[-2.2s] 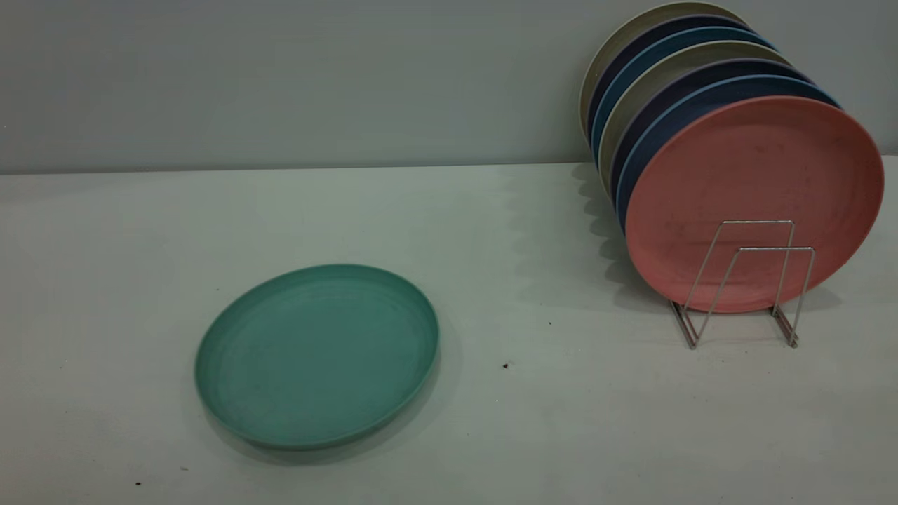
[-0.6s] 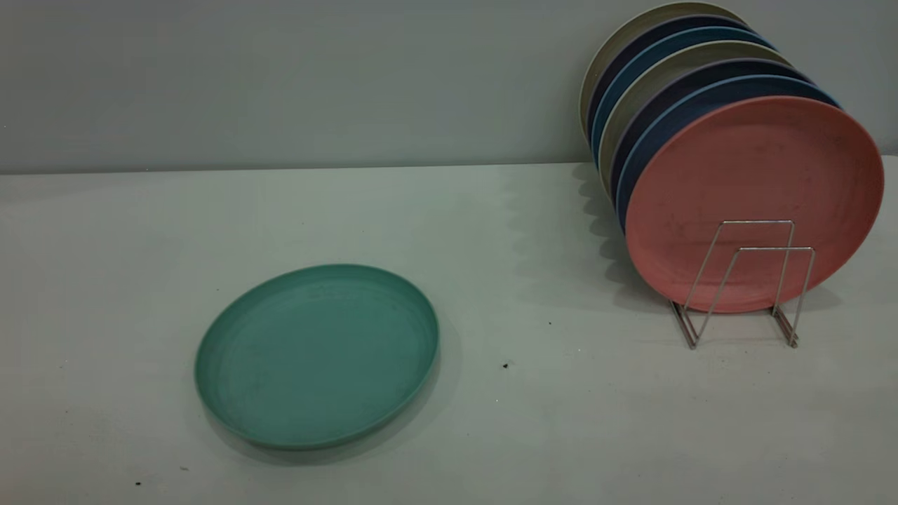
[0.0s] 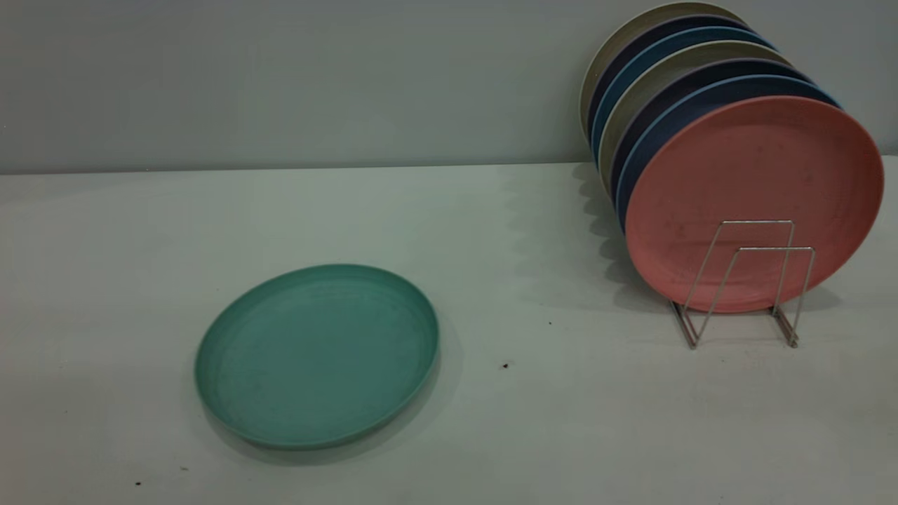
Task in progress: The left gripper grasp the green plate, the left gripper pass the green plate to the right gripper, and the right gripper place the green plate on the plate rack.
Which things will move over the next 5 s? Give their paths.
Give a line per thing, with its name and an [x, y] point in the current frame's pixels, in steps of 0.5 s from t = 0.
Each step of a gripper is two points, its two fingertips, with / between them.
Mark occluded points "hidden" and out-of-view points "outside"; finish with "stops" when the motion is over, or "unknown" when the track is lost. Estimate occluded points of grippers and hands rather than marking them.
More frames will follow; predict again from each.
green plate: [317, 356] [317, 356] [317, 356] [317, 356] [317, 356] [330, 343] [366, 300] [409, 257] [431, 239] [454, 233] [508, 177]
robot's left gripper: outside outside [53, 189]/[113, 186] [160, 327]/[209, 323] [205, 355]/[251, 349] [239, 349]/[243, 349] [277, 252]/[278, 252] [310, 237]/[311, 237] [337, 226]/[343, 223] [332, 213]/[371, 187] [258, 171]/[294, 157]
robot's right gripper: outside outside [628, 207]/[672, 208] [526, 271]/[570, 275] [526, 269]/[571, 273] [531, 256]/[578, 266] [547, 241]/[582, 267] [520, 234]/[551, 266] [531, 235]/[539, 244] [543, 261]/[547, 265] [609, 191]/[613, 192]

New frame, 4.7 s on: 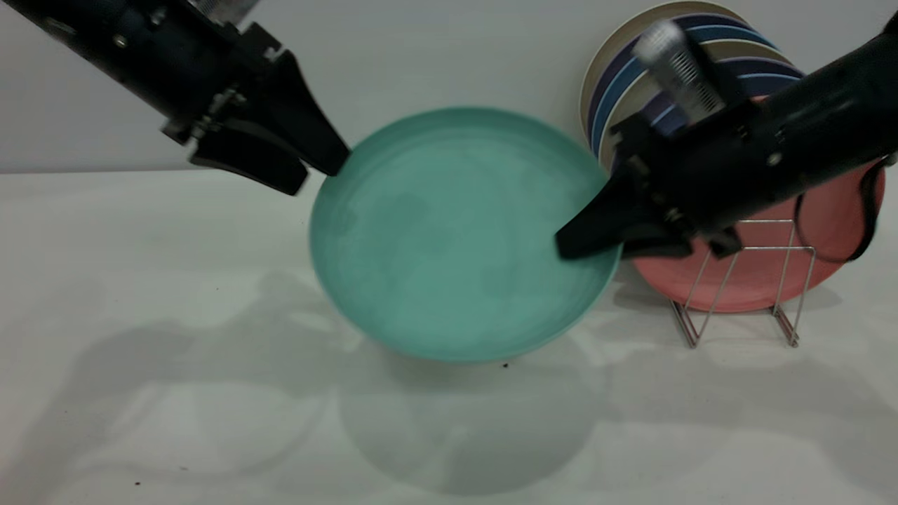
green plate: [466, 234] [547, 133] [727, 59] [743, 77] [759, 95] [775, 113] [784, 134] [781, 167] [775, 203] [770, 229] [770, 229]
robot's left gripper: [307, 185]/[344, 165] [248, 169]/[284, 155] [247, 170]/[283, 155] [248, 169]/[284, 154] [248, 169]/[284, 154] [248, 169]/[284, 154] [248, 169]/[284, 154] [248, 169]/[284, 154] [237, 159]/[271, 142] outside outside
robot's right gripper: [564, 251]/[568, 254] [650, 85]/[651, 82] outside [880, 34]/[881, 27] [871, 55]/[872, 49] [866, 42]/[868, 35] [858, 63]/[861, 52] [836, 73]/[846, 41] outside outside outside

